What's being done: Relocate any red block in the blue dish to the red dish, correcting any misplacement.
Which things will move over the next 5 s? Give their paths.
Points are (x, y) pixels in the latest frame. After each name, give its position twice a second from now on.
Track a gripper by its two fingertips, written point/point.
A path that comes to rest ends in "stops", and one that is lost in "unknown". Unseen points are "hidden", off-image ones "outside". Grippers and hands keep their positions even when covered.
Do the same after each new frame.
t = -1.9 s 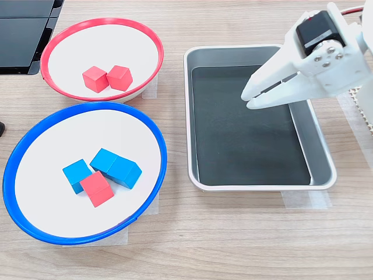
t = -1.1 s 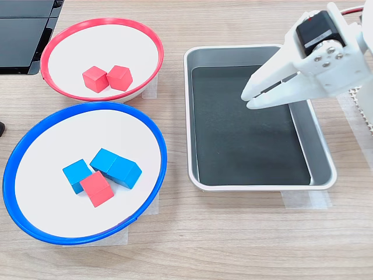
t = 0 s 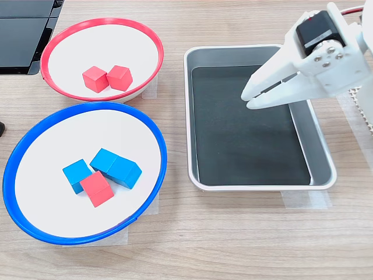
gripper: (248, 104)/(248, 104) (248, 104)/(248, 104) (248, 105)/(248, 105) (235, 61)/(235, 61) (148, 139)/(148, 139) (105, 170)/(96, 174) (111, 190)/(98, 198) (116, 198)/(102, 207) (118, 186)/(102, 196) (117, 186)/(100, 196) (115, 176)/(97, 184)

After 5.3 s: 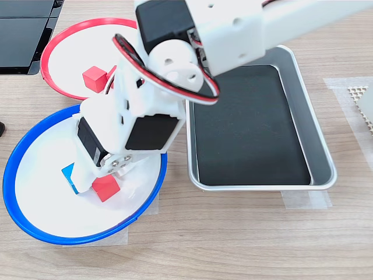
red cube: (104, 185) (100, 191) (109, 183) (112, 174) (94, 171) (66, 83) (97, 63) (117, 50) (119, 50) (112, 56) (107, 67)
gripper: (120, 177)/(101, 184) (117, 188)/(99, 193) (125, 185)/(110, 188) (126, 179)/(125, 179) (107, 175)/(106, 175) (76, 97)/(75, 97) (105, 54)/(104, 54) (125, 57)/(125, 57) (127, 58)/(126, 58) (119, 55)/(105, 54) (105, 30)/(92, 27)

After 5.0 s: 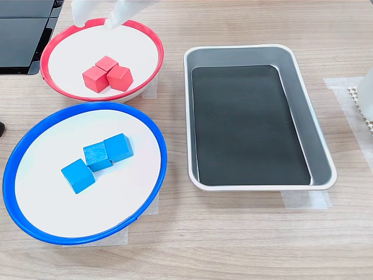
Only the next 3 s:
gripper: (105, 30)/(92, 27) (141, 33)/(141, 33) (226, 84)/(226, 84) (245, 108)/(245, 107) (246, 113)/(246, 113) stops

